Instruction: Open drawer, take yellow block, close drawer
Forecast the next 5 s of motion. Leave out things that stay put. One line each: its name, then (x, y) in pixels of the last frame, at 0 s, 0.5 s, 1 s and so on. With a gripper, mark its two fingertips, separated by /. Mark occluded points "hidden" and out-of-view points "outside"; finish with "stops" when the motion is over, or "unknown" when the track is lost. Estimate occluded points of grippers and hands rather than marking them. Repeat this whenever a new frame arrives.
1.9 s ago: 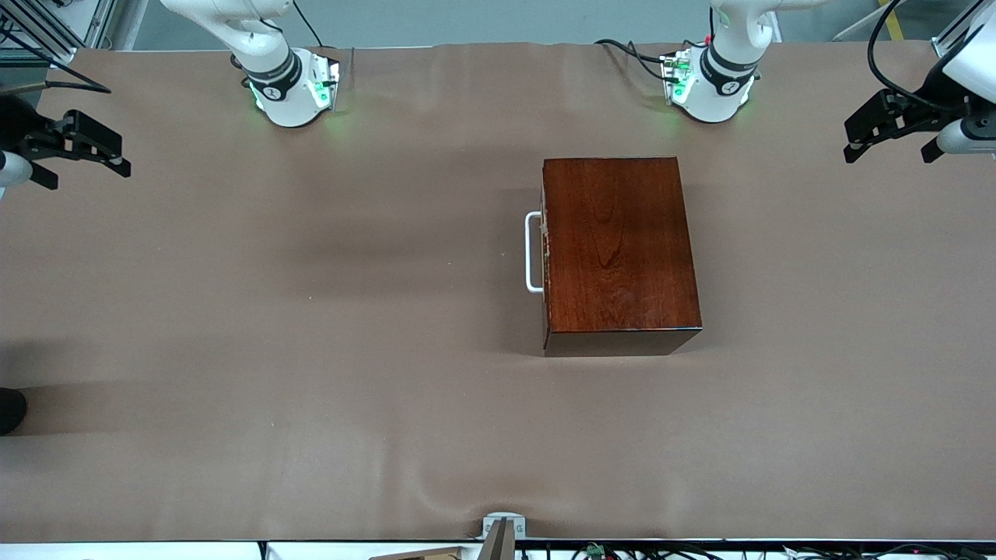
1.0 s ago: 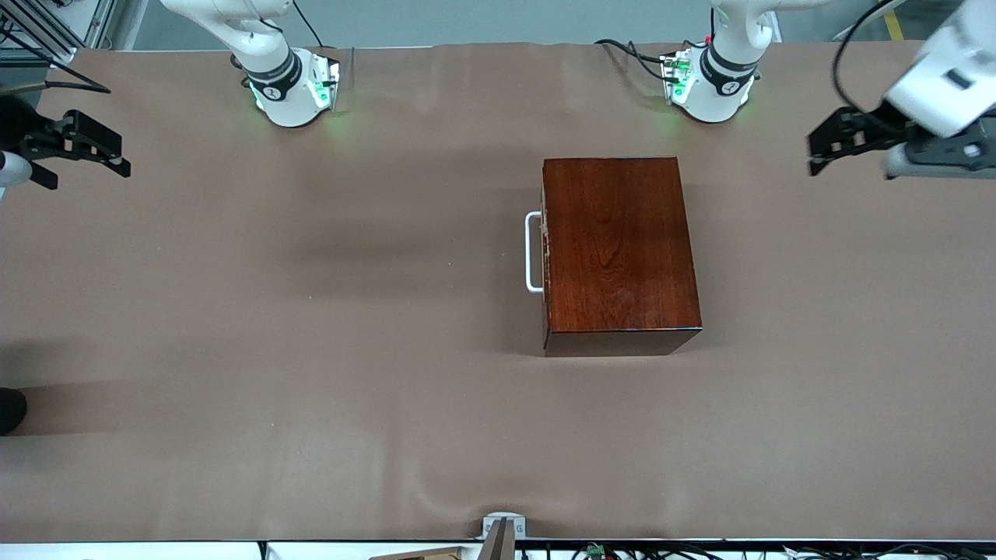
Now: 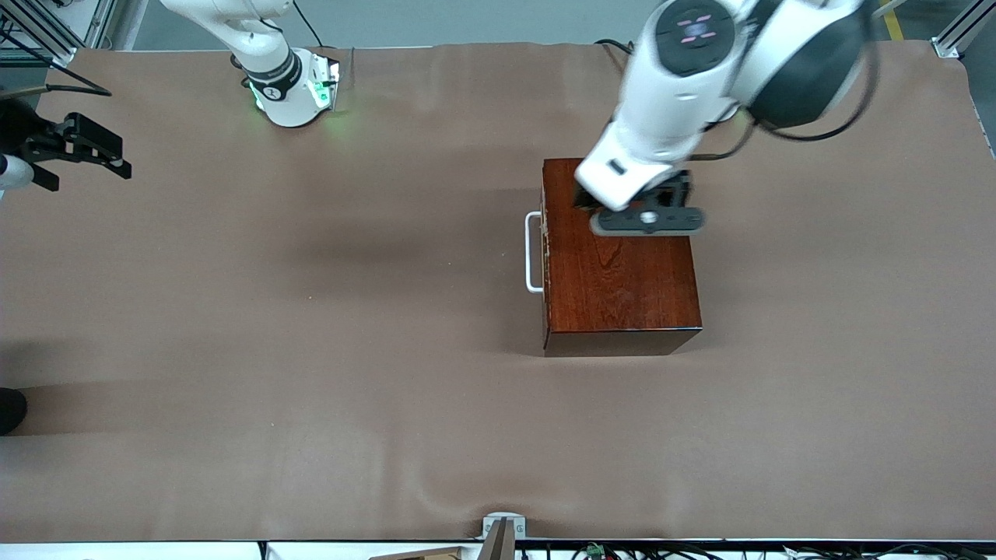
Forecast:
wooden drawer with white handle: (608, 255) (608, 255) (608, 255) (608, 255) (608, 255) (608, 255) (604, 255) (595, 255) (573, 257) (560, 257) (545, 257)
yellow block: hidden hidden hidden hidden hidden hidden hidden hidden (538, 243) (527, 243) (511, 243)
robot's left gripper: (588, 215)/(647, 214) (512, 239)/(565, 235) (476, 251)/(523, 245) (480, 257)/(522, 252) (492, 257)/(532, 251) (495, 257)/(535, 250) (487, 262)/(527, 255) (477, 266)/(518, 255) (450, 267)/(492, 256) (441, 268)/(482, 255) (424, 266)/(467, 255)

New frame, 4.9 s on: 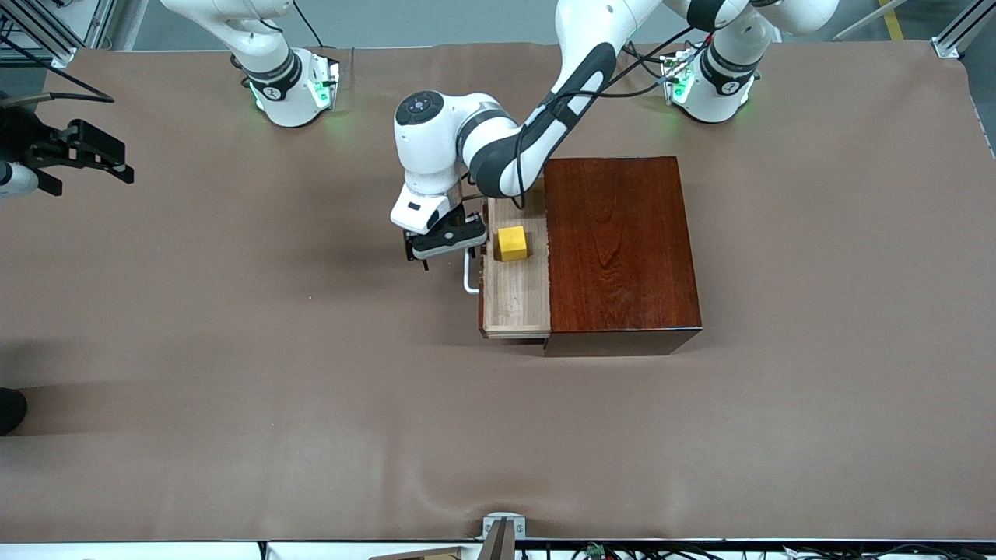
robot's left gripper: (427, 267)/(469, 255) (416, 267)/(459, 258) (417, 269)/(463, 259) (506, 246)/(563, 226) (687, 245)/(753, 225) (806, 232)/(877, 215) (852, 191)/(920, 175) (859, 176)/(930, 167) (846, 173)/(918, 167) (824, 172)/(895, 168) (828, 171)/(899, 166)
robot's right gripper: (63, 189)/(130, 177) (67, 200)/(132, 189) (70, 212)/(135, 201) (72, 243)/(135, 233) (105, 236)/(164, 237) (178, 216)/(228, 234) (233, 198)/(272, 231) (340, 184)/(372, 226) (416, 183)/(439, 228) (457, 190)/(472, 236) (484, 196)/(497, 240)

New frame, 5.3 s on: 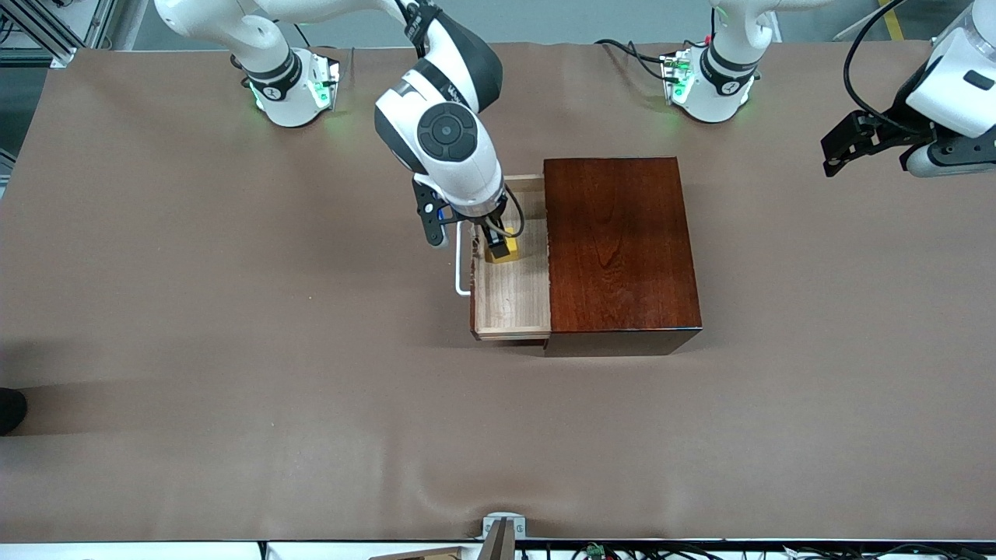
yellow block: (503, 244) (503, 244) (502, 244) (501, 243) (487, 249) (458, 260) (387, 279) (303, 297) (250, 309) (226, 313) (226, 311)
robot's left gripper: (829, 171)/(900, 165) (831, 172)/(902, 166) (827, 172)/(897, 166) (825, 172)/(895, 167) (801, 169)/(872, 164) (740, 167)/(808, 162) (657, 181)/(719, 174) (538, 202)/(593, 190) (442, 224)/(487, 203) (407, 240)/(445, 218) (415, 261)/(449, 239)
robot's right gripper: (488, 203)/(501, 246) (491, 210)/(505, 251) (493, 220)/(506, 258) (497, 230)/(505, 254) (490, 233)/(498, 258) (450, 242)/(463, 268) (385, 265)/(403, 289) (277, 292)/(302, 310) (222, 308)/(249, 319) (193, 312)/(220, 318) (200, 314)/(224, 317)

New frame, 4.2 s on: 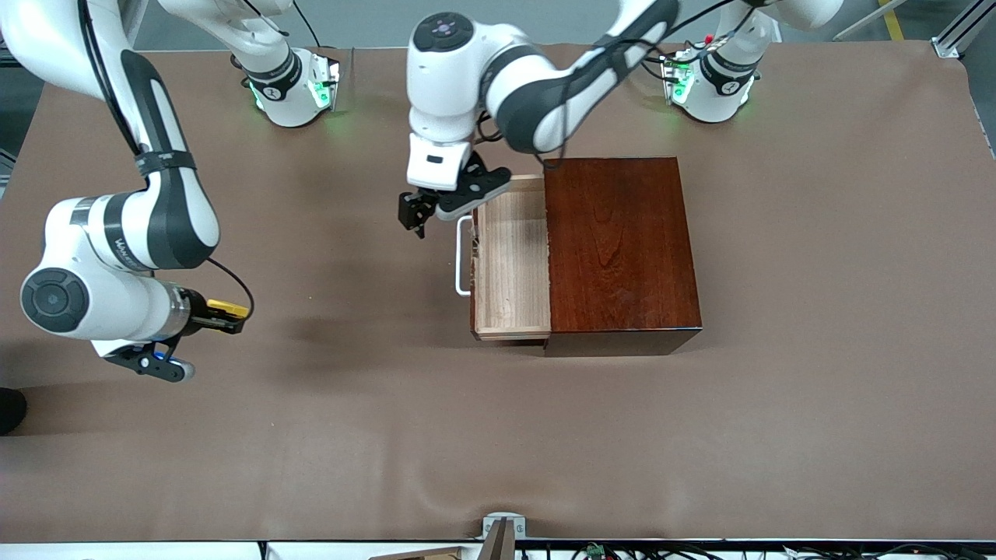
wooden drawer with white handle: (538, 257) (539, 257) (539, 257) (540, 257) (555, 256) (573, 255) (592, 255) (608, 255) stops
robot's left gripper: (419, 235)/(460, 213) (410, 254)/(446, 232) (416, 262)/(448, 239) (424, 266)/(453, 239) (445, 268)/(471, 238) (464, 269)/(488, 236) (492, 271)/(512, 236) (508, 272)/(527, 235) (501, 276)/(520, 240) (465, 284)/(490, 251) (524, 303)/(559, 266)
robot's right gripper: (209, 312)/(236, 321) (193, 313)/(219, 317) (203, 309)/(227, 312) (210, 304)/(233, 307) (216, 300)/(239, 302) (205, 299)/(244, 304) (176, 299)/(221, 303) (154, 285)/(207, 285) (117, 272)/(178, 269) (82, 224)/(148, 219) (79, 194)/(147, 189)

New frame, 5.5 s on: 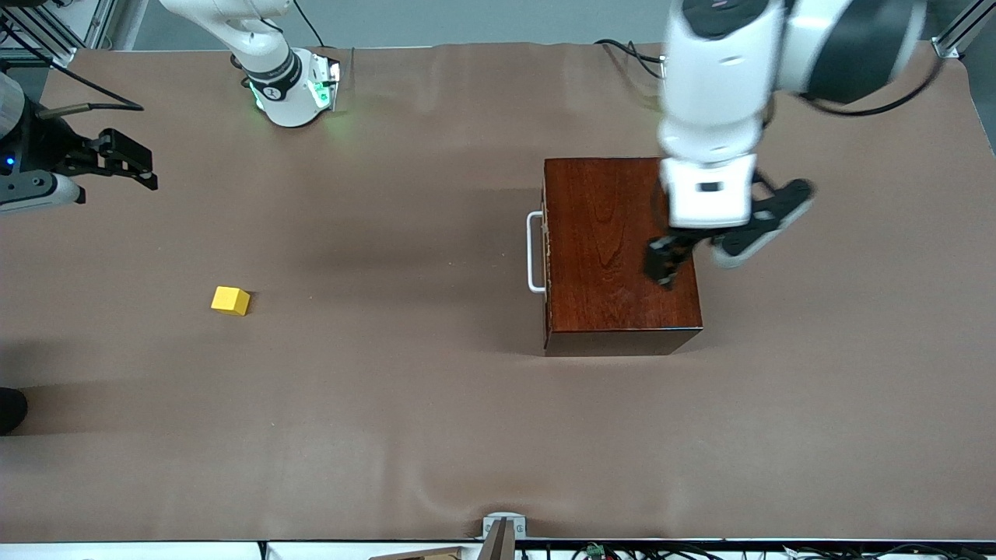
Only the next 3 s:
robot's left gripper: (669, 286)/(716, 250) (816, 268)/(867, 235) (892, 254)/(953, 235) (879, 206)/(950, 201) (853, 183)/(925, 185) (848, 172)/(920, 172) (846, 173)/(917, 174)

